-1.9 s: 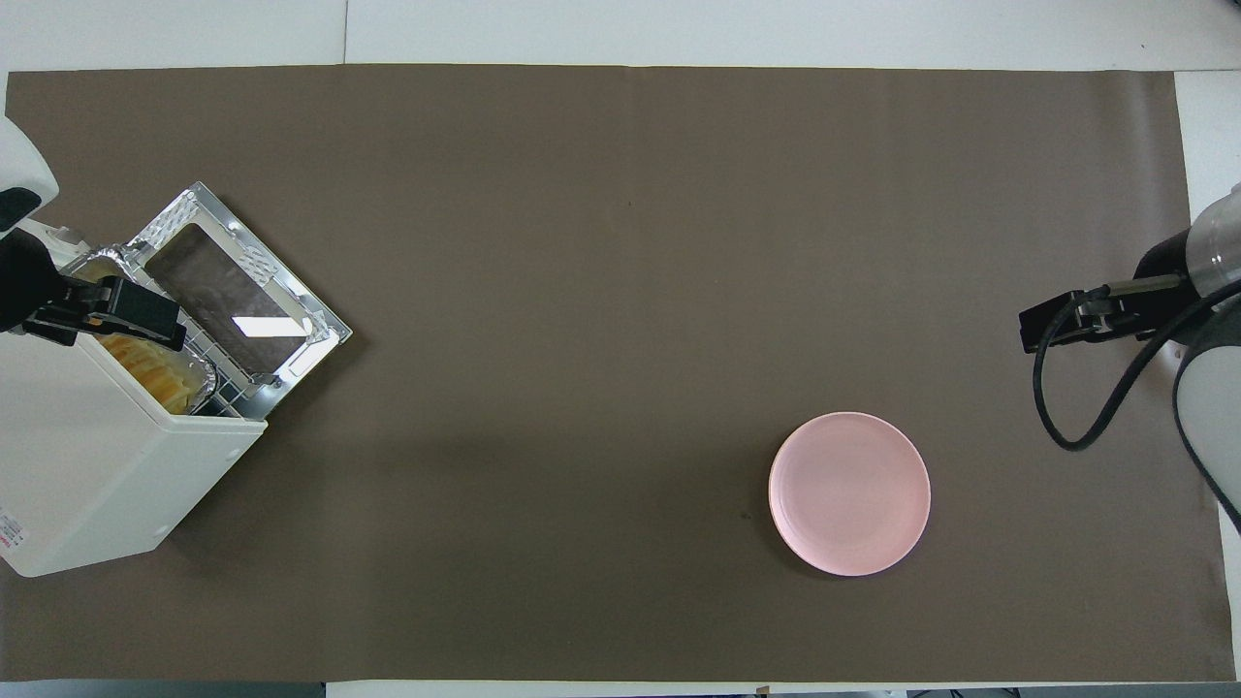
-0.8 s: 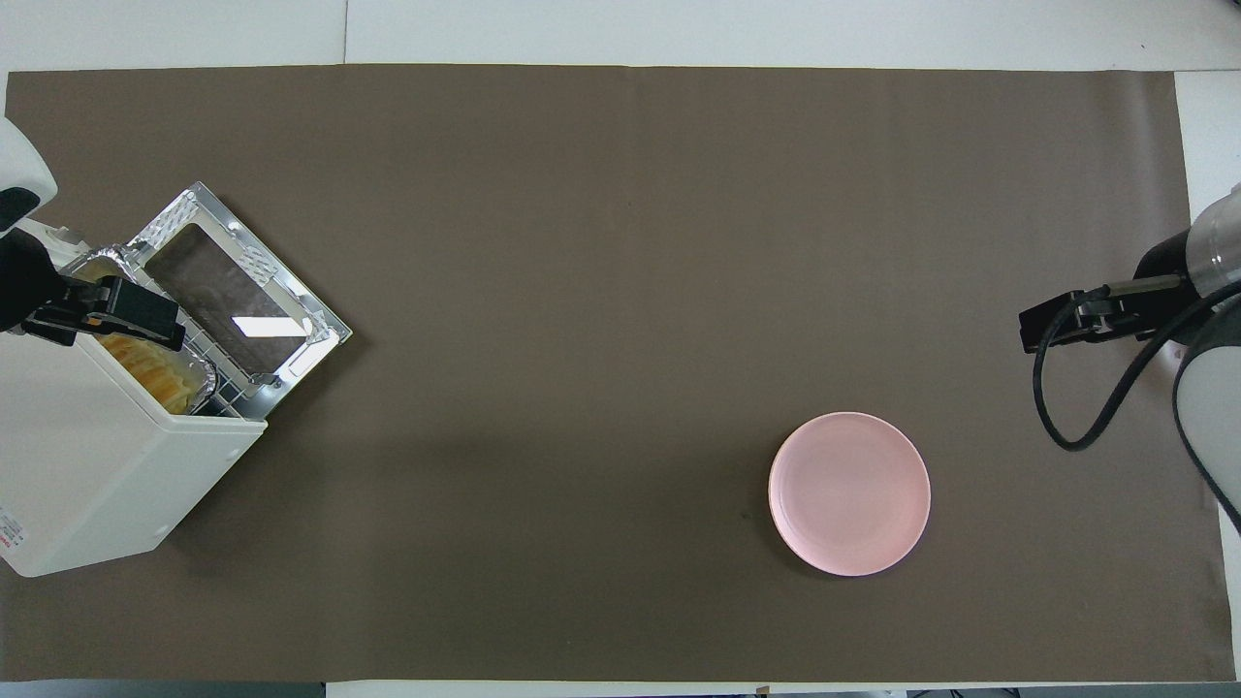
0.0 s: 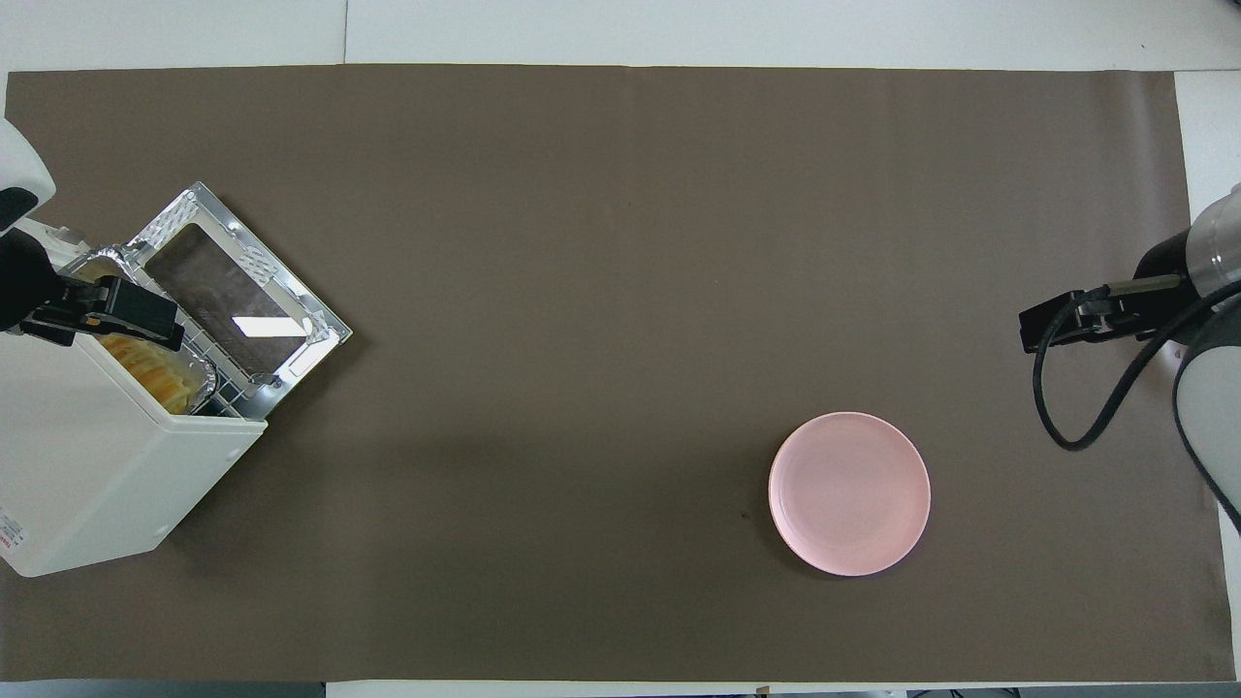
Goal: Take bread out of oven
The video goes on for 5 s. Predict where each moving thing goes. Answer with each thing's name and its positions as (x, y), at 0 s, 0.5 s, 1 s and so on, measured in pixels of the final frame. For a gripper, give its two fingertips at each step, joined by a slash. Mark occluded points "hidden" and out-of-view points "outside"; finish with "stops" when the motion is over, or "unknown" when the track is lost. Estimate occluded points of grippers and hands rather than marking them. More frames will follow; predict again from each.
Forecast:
aluminium foil tray: (132, 351) (132, 351) (132, 351) (132, 351) (132, 351) (132, 351) (132, 351) (143, 344) (168, 308) (262, 276) (454, 277)
golden ridged bread roll: (136, 364) (136, 364) (136, 364) (136, 364) (136, 364) (136, 364) (136, 364) (145, 357) (171, 316) (264, 281) (448, 286)
robot's left gripper: (165, 338)/(62, 334) (150, 326)/(43, 331) (203, 245)/(103, 261) (217, 244)/(129, 275) (204, 274)/(123, 310) (216, 290)/(140, 328) (218, 301)/(147, 336) (199, 325)/(174, 338) (178, 304)/(176, 305) (319, 249)/(317, 250) (516, 259)/(515, 259)

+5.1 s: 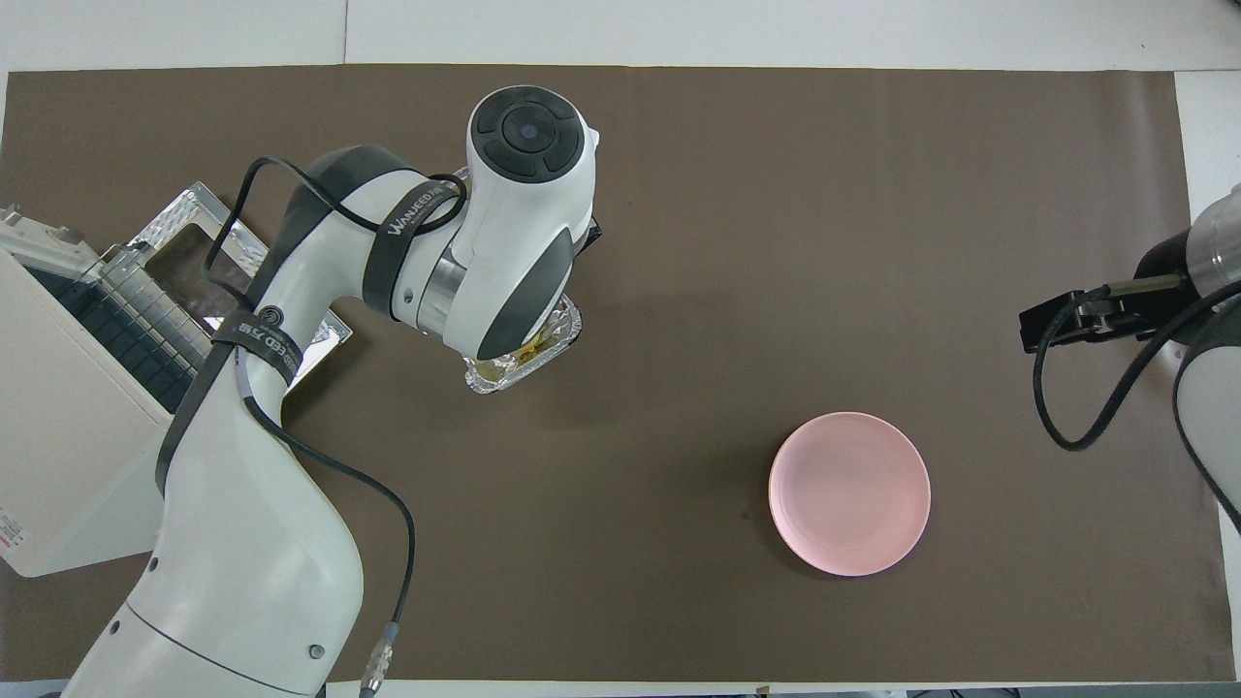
aluminium foil tray: (491, 277) (533, 283) (619, 350) (638, 372) (638, 382) stops
golden ridged bread roll: (483, 287) (524, 292) (608, 358) (626, 378) (626, 390) stops
robot's left gripper: (536, 264)/(535, 265) (597, 294)/(595, 295) (666, 357)/(664, 357) (681, 385)/(680, 385) (680, 395)/(679, 395) (684, 395)/(671, 395) (690, 333)/(620, 346) (498, 237)/(407, 245) (220, 235)/(116, 230) (132, 285)/(25, 284) (143, 332)/(36, 330)
robot's right gripper: (1134, 328)/(1030, 340) (1134, 328)/(1030, 340) (1134, 328)/(1030, 340) (1134, 328)/(1030, 340) (1134, 328)/(1030, 340) (1134, 328)/(1030, 340) (1134, 328)/(1030, 340) (1134, 328)/(1030, 340) (1121, 331)/(1017, 344) (941, 324)/(845, 342) (809, 329)/(728, 341)

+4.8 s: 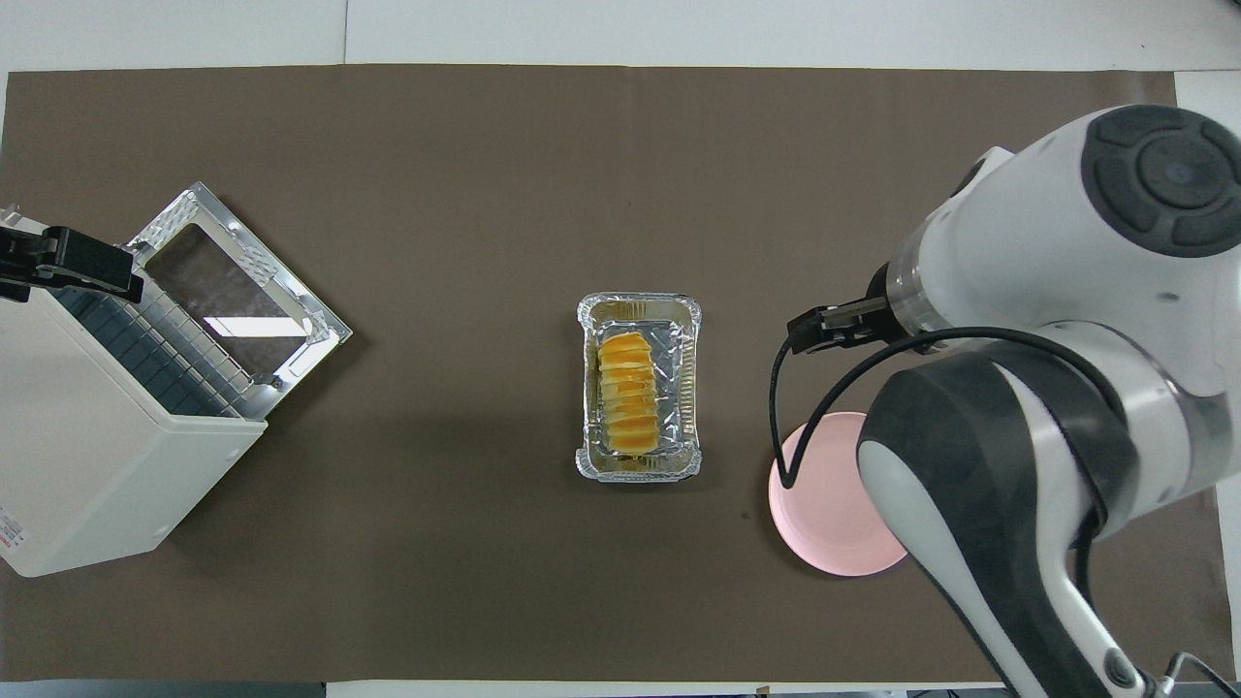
aluminium foil tray: (638, 386) (638, 386) (638, 386) (638, 386) (638, 386) (653, 365) (761, 303) (836, 281) stops
golden ridged bread roll: (626, 394) (626, 394) (626, 394) (626, 394) (626, 394) (642, 374) (747, 312) (817, 292) stops
robot's left gripper: (128, 319)/(20, 318) (151, 341)/(45, 338) (143, 342)/(36, 339) stops
robot's right gripper: (844, 320)/(759, 335) (757, 359)/(679, 366) (754, 387)/(682, 390) (738, 400)/(669, 396) (716, 408)/(669, 404) (711, 373)/(710, 373) (849, 302)/(848, 302) (878, 301)/(878, 301) (903, 280)/(862, 280) (883, 278)/(817, 280) (861, 298)/(799, 302)

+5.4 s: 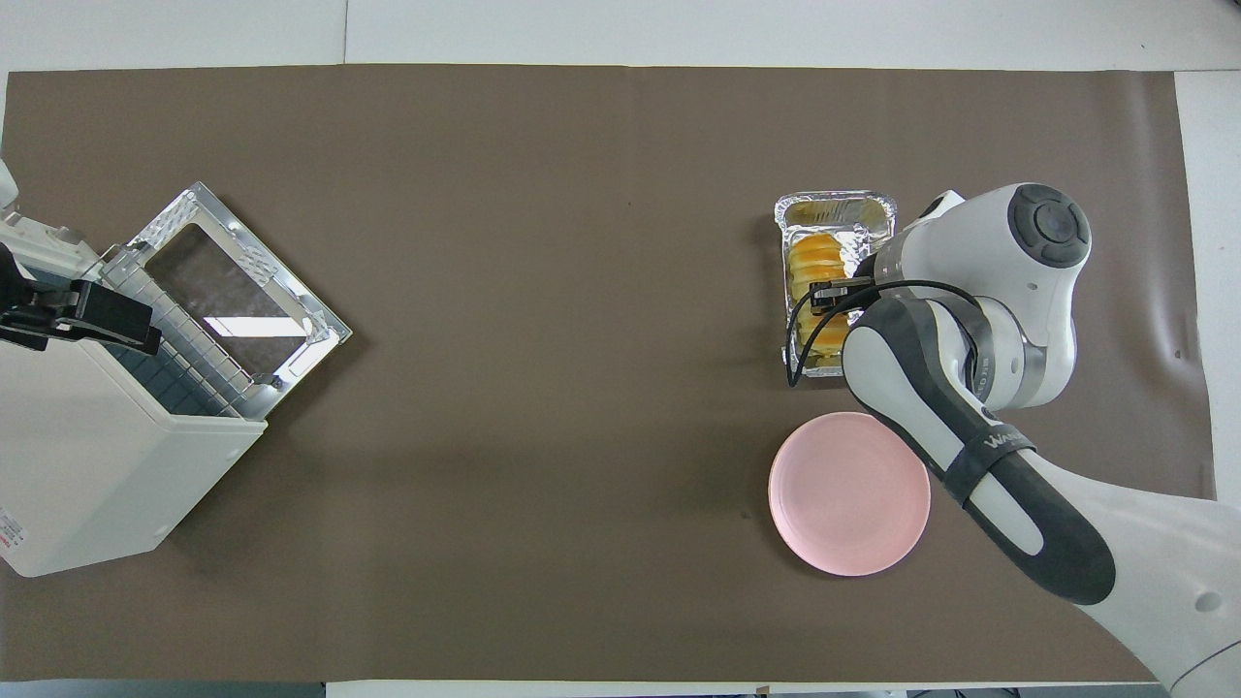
golden ridged bread roll: (820, 293) (820, 293) (822, 291) (845, 313) (876, 402) (873, 482) (863, 501) (849, 504) (841, 508) stops
robot's right gripper: (841, 305)/(811, 307) (828, 306)/(823, 306) (831, 302)/(827, 302) (866, 307)/(861, 307) (895, 427)/(890, 427) (886, 510)/(881, 511) (868, 511)/(864, 512) (853, 517)/(848, 518) (881, 492)/(825, 498) (976, 407)/(887, 409) (1088, 311)/(986, 315)

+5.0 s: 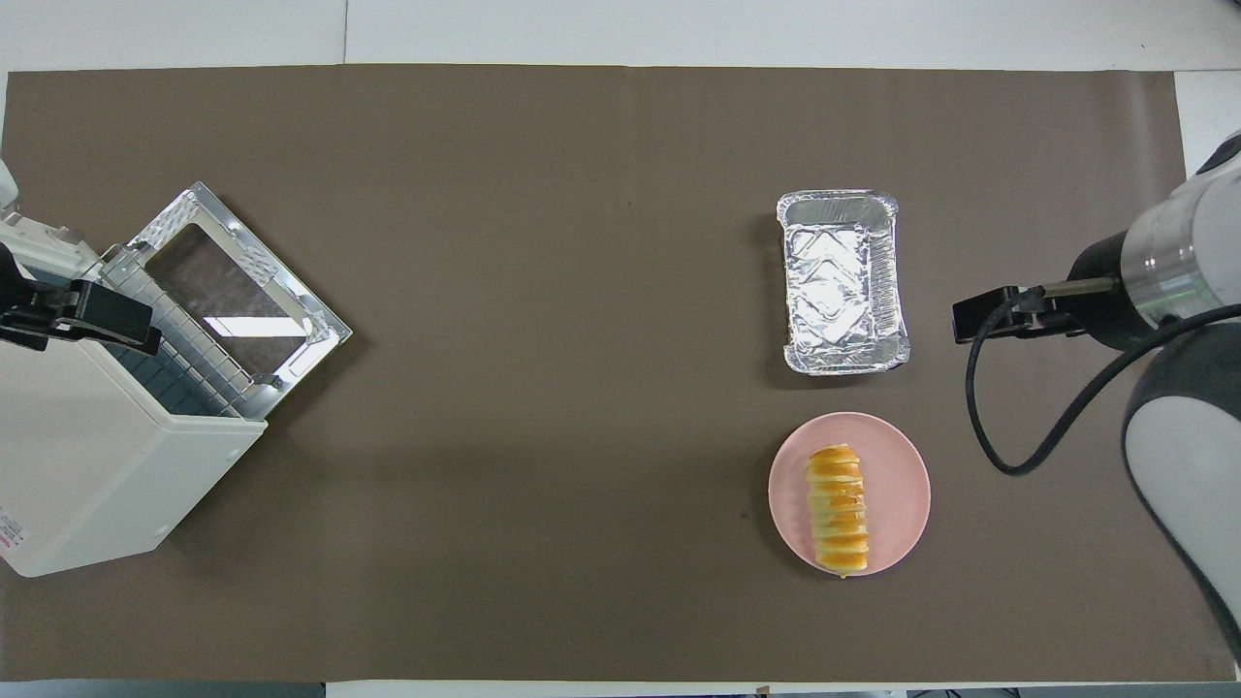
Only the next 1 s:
robot's right gripper: (1081, 314)/(979, 319) (1133, 326)/(1028, 328) (1136, 325)/(1031, 329)

